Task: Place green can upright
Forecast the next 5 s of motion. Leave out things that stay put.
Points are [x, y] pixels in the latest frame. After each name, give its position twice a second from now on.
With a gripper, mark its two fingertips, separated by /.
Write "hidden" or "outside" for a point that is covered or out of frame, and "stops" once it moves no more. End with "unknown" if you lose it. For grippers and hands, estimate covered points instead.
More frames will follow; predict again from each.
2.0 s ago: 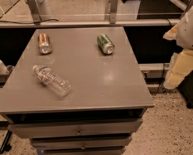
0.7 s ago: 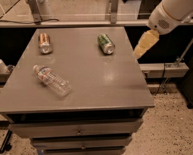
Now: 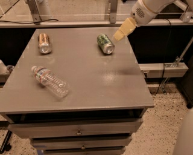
green can: [106, 44] [106, 44] [106, 44] [106, 44] [106, 44] [105, 44] [103, 45] [103, 45] [103, 45] [102, 38] [104, 30]
robot gripper: [114, 41]/[130, 32] [107, 35]/[133, 30] [103, 31]/[133, 29] [97, 30]/[128, 29] [86, 29]/[119, 31] [80, 36]/[111, 37] [80, 42]/[110, 40] [87, 45]/[110, 42] [94, 48]/[110, 42] [93, 40]/[109, 36] [95, 30]/[108, 26]

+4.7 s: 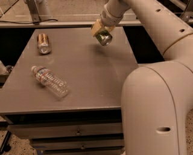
green can: [102, 35] [105, 27] [107, 24] [106, 26] [103, 29] [107, 30] [111, 31] [111, 31] [115, 35] [117, 39] [114, 39]
robot gripper: [93, 35]/[108, 32] [96, 27]/[108, 24] [98, 23]/[108, 21] [97, 24]/[108, 22] [95, 29]/[105, 25] [99, 29]/[108, 26] [103, 30]/[112, 27] [104, 30]/[112, 27] [107, 34]/[115, 30] [110, 38]/[116, 34] [107, 39]/[113, 34]

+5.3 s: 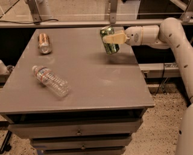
green can: [109, 40] [112, 42] [118, 46] [120, 50] [123, 53] [127, 54] [128, 54] [129, 55] stops
robot gripper: [103, 40]/[109, 35] [106, 43]/[112, 36] [113, 48]/[117, 39] [116, 52]/[119, 42] [119, 55]/[123, 45] [123, 57]/[127, 47] [125, 57]/[129, 47] [132, 59]/[132, 43] [140, 61]/[135, 38] [160, 42]/[159, 15] [177, 25]/[181, 0]

